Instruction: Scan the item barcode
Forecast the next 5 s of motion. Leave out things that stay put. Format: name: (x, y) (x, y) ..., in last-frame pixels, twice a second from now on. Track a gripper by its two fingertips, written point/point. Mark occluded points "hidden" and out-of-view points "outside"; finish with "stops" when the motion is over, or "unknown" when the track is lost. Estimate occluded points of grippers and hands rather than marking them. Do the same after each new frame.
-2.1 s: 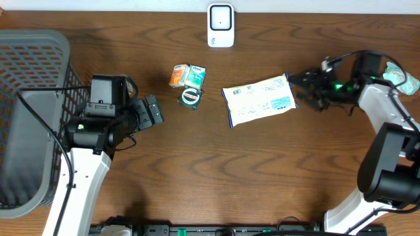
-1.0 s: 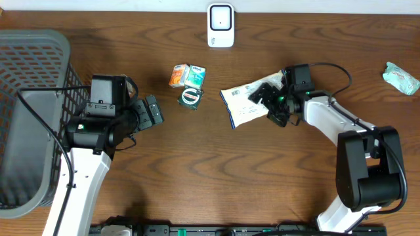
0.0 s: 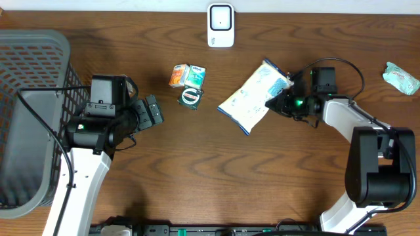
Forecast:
yellow and white snack bag: (255, 96) (252, 98) (250, 99) (250, 99) (250, 98) (245, 100) (244, 94) (247, 76) stops
right gripper: (265, 104)/(269, 107) (269, 106)/(273, 109) (264, 108)/(276, 115) (252, 104)/(270, 115) (247, 97)/(265, 109) (247, 100)/(258, 107) (249, 97)/(254, 100) (253, 80)/(257, 83) stops

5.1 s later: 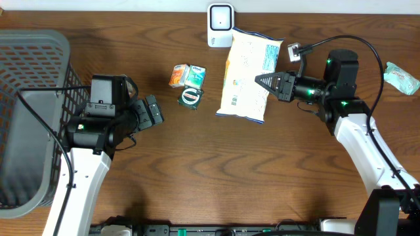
yellow and white snack bag: (249, 75) (250, 76) (251, 77) (253, 88) (255, 100) (270, 72) (283, 84) (281, 93) (270, 102) (262, 108) (262, 108)
right gripper: (255, 79)/(259, 81) (256, 79)/(259, 82) (257, 80)/(260, 83) (259, 90)/(262, 92) (261, 102)/(264, 105) (264, 85)/(268, 87) (269, 95)/(273, 93) (264, 99)/(272, 96) (253, 99)/(266, 96) (246, 101)/(262, 97) (254, 108)/(265, 102)

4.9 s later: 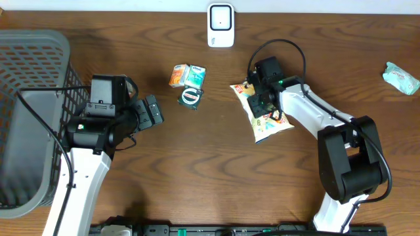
yellow and white snack bag: (262, 108) (262, 105) (234, 63) (233, 65) (233, 66) (233, 66) (239, 68) (236, 48) (230, 24) (216, 24) (198, 57)
teal tissue pack: (195, 77) (195, 77) (195, 77) (195, 77) (195, 77) (195, 77) (195, 77) (195, 77) (195, 77) (196, 79) (199, 86)
right gripper: (253, 109)/(266, 102) (255, 105)/(261, 102) (239, 62)/(242, 60) (231, 46)/(238, 58) (227, 41)/(232, 51) (216, 62)/(237, 61) (230, 70)/(240, 67) (230, 53)/(236, 52) (225, 33)/(229, 33) (216, 21)/(222, 23) (209, 27)/(219, 36)

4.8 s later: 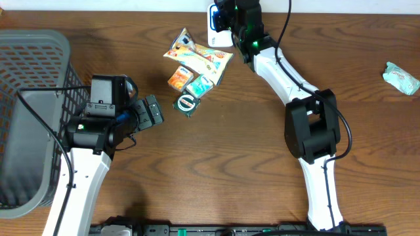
yellow and white snack bag: (198, 57) (198, 57) (199, 58) (203, 71) (215, 93) (217, 99) (217, 98) (217, 94) (212, 81) (207, 46) (216, 5)
teal tissue pack: (199, 86) (199, 86) (199, 87) (202, 97) (208, 118) (208, 122) stops
orange tissue pack: (180, 79) (180, 79) (180, 81) (178, 92) (178, 106) stops
dark green box with round label: (186, 104) (186, 104) (186, 104) (185, 112) (184, 128) stops
right gripper: (214, 21)/(224, 26) (203, 33)/(213, 47) (196, 50)/(205, 65) (200, 71)/(205, 76) (208, 87)/(216, 92) (210, 88)/(224, 97) (219, 101)/(236, 105) (220, 105)/(235, 107) (218, 92)/(226, 95) (210, 64)/(216, 68) (213, 30)/(218, 35)

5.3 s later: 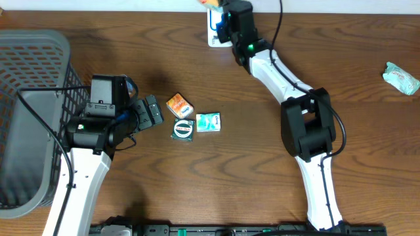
yellow and white snack bag: (221, 3) (261, 6) (321, 31) (385, 62) stops
teal tissue pack: (208, 122) (208, 122) (208, 122) (208, 122) (208, 122) (208, 122) (208, 122) (208, 122) (206, 116) (205, 112) (205, 112)
mint green wipes packet: (401, 78) (401, 78) (408, 82) (417, 86) stops
right gripper: (219, 31)/(223, 35) (254, 21)/(258, 24) (310, 32)/(317, 39) (371, 50)/(383, 59) (302, 51)/(320, 60) (241, 97)/(259, 96) (222, 112)/(235, 116) (211, 117)/(221, 129) (208, 103)/(215, 111) (205, 94)/(211, 106) (203, 104)/(209, 119)

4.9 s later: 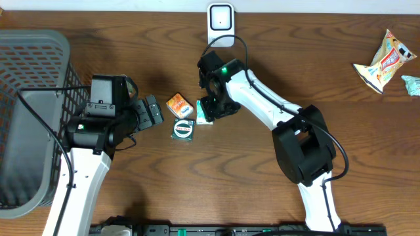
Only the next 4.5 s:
teal tissue pack: (205, 112) (205, 112) (205, 114) (205, 118) (205, 119) (205, 119) (205, 119) (213, 110) (224, 99) (240, 87)
right gripper: (203, 105)/(209, 120) (206, 101)/(210, 113) (211, 98)/(213, 109) (218, 94)/(218, 106) (221, 95)/(233, 101) (210, 107)/(220, 114) (202, 114)/(211, 122) (210, 107)/(218, 113) (223, 97)/(228, 101) (241, 85)/(245, 88)

